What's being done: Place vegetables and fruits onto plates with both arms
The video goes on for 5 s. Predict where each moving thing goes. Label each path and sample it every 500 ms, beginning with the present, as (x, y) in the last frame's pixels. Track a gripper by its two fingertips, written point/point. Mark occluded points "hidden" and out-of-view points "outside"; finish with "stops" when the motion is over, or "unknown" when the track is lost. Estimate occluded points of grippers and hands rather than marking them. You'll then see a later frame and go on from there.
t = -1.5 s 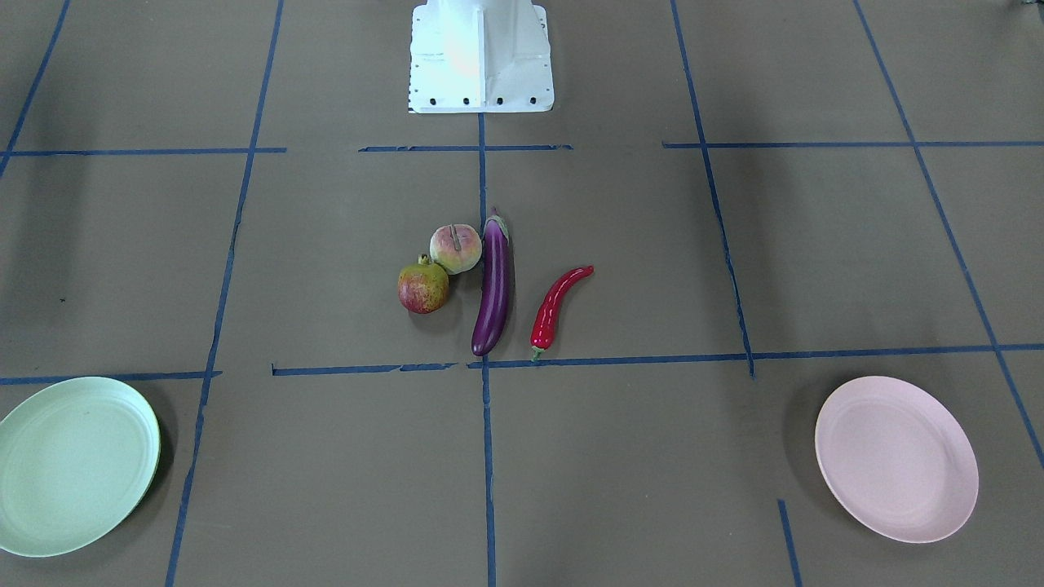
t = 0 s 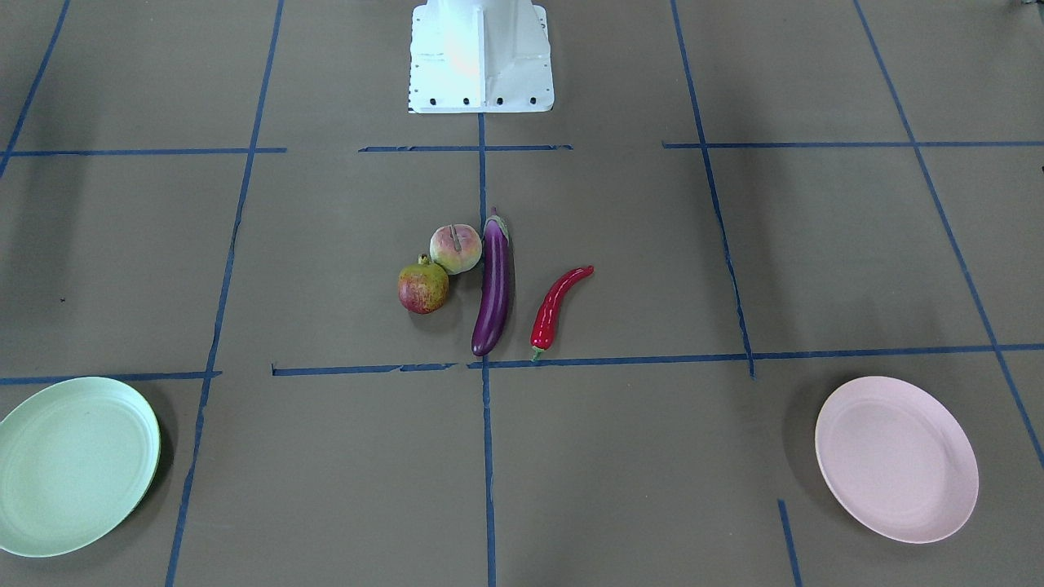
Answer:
robot's right gripper: outside outside outside outside (14, 210)/outside (176, 239)/(112, 251) (326, 233)/(264, 237) (404, 225)/(345, 222) (434, 263)/(378, 253) (452, 286)/(396, 273) (450, 295)/(396, 281)

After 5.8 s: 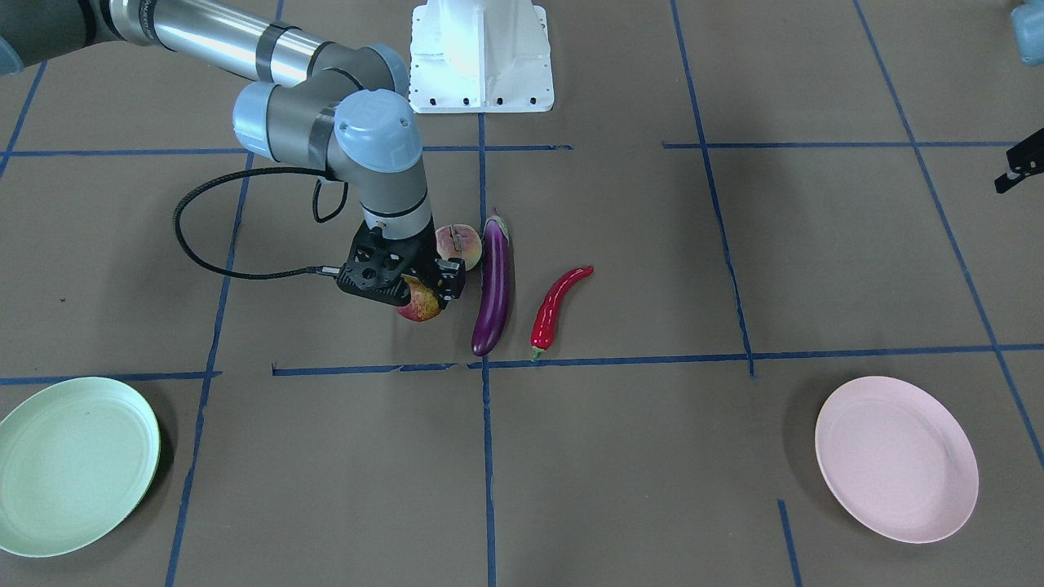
red-green pomegranate: (418, 295) (303, 344) (189, 394) (82, 439) (55, 448) (39, 449) (43, 436) (45, 428) stops
long purple eggplant: (493, 284) (493, 284) (493, 284) (493, 284) (493, 284) (493, 284) (493, 284) (493, 287) (493, 291) (535, 321) (618, 369)
robot's left gripper: outside/(997, 190) (961, 224)/(901, 209) (844, 237)/(785, 219) (717, 241)/(657, 226) (620, 265)/(559, 256) (561, 286)/(501, 282) (522, 288)/(467, 284) (513, 294)/(465, 290) (503, 297)/(481, 295) (522, 323)/(501, 322) (631, 373)/(609, 375)
robot's right gripper: (440, 305)/(396, 293) (363, 344)/(313, 333) (217, 390)/(159, 387) (119, 437)/(59, 437) (84, 454)/(25, 456) (77, 447)/(9, 450) (69, 447)/outside (93, 424)/(24, 428) (189, 381)/(127, 380) (332, 307)/(277, 304) (414, 261)/(362, 257)

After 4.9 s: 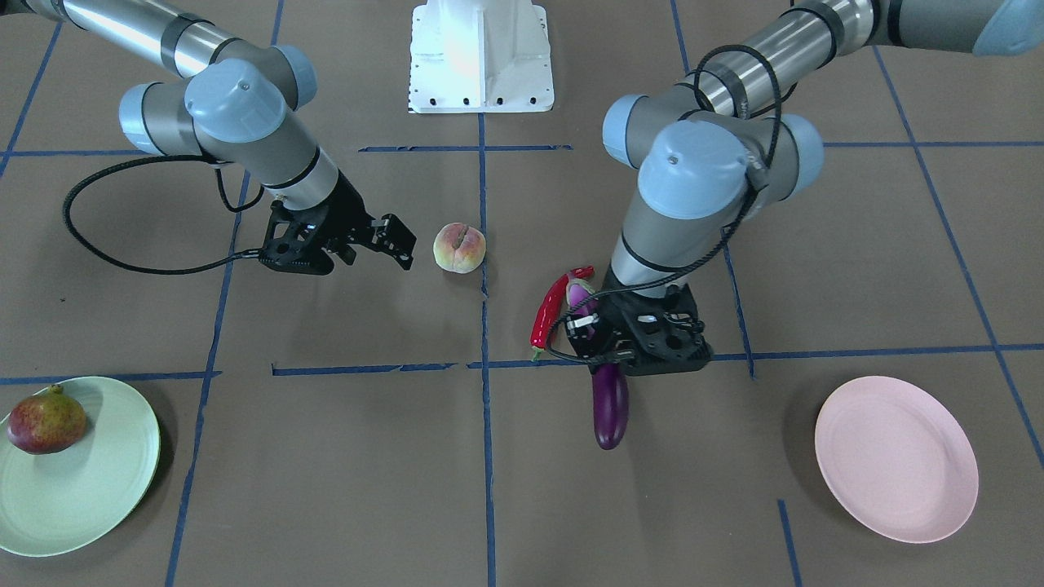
pale pink peach: (458, 249) (458, 249) (458, 249) (458, 249) (458, 249) (458, 249) (460, 251) (461, 254) (403, 294) (293, 359) (160, 431)
long purple eggplant: (600, 364) (753, 407) (862, 435) (892, 440) (902, 439) (911, 439) stops
robot's left gripper: (615, 368)/(593, 370) (771, 414)/(748, 417) (886, 439)/(863, 444) (918, 446)/(898, 451) (959, 452)/(913, 465) (980, 433)/(923, 449) (971, 421)/(917, 439) (898, 417)/(850, 440) (749, 388)/(695, 401) (662, 365)/(603, 358) (604, 337)/(546, 324)
robot's right gripper: (408, 265)/(356, 261) (451, 241)/(399, 235) (471, 234)/(417, 224) (472, 237)/(418, 225) (484, 247)/(431, 233) (486, 258)/(433, 243) (490, 265)/(438, 250) (485, 266)/(440, 253) (449, 298)/(400, 283) (313, 371)/(256, 359) (185, 446)/(125, 435)

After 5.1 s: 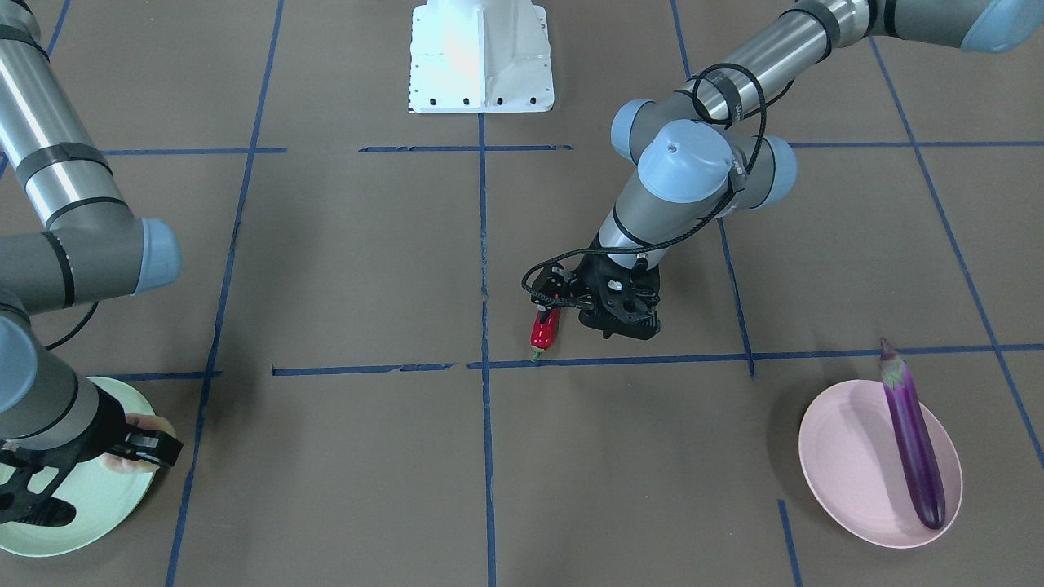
pale pink peach: (137, 444) (115, 453) (94, 463) (86, 469) stops
red chili pepper: (555, 308) (555, 308) (555, 308) (555, 308) (555, 308) (563, 314) (630, 340) (757, 387) (864, 428) (858, 435) (853, 442)
robot's left gripper: (601, 335)/(542, 321) (587, 329)/(528, 310) (566, 304)/(514, 282) (564, 306)/(518, 284) (572, 318)/(529, 298) (566, 317)/(545, 308) (605, 342)/(588, 337) (772, 397)/(753, 399) (867, 428)/(850, 435) (854, 440)/(838, 446) (885, 444)/(842, 458)
robot's right gripper: (167, 457)/(106, 445) (113, 481)/(51, 469) (110, 486)/(36, 475) (92, 464)/(22, 456) (85, 443)/(16, 436) (90, 429)/(23, 423) (93, 406)/(25, 401) (87, 357)/(20, 354) (83, 338)/(18, 336) (84, 325)/(20, 321) (85, 324)/(21, 319)

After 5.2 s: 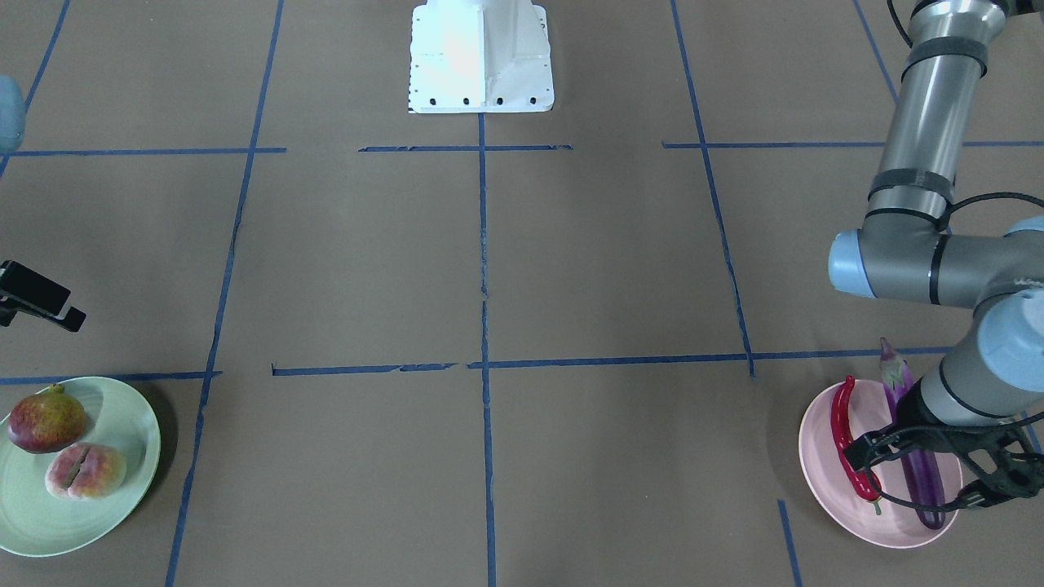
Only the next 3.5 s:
robot's left gripper: (916, 446)/(856, 466) (994, 407)/(930, 415) outside outside outside outside stops
robot's right gripper: (77, 323)/(14, 318) outside outside outside outside outside outside outside

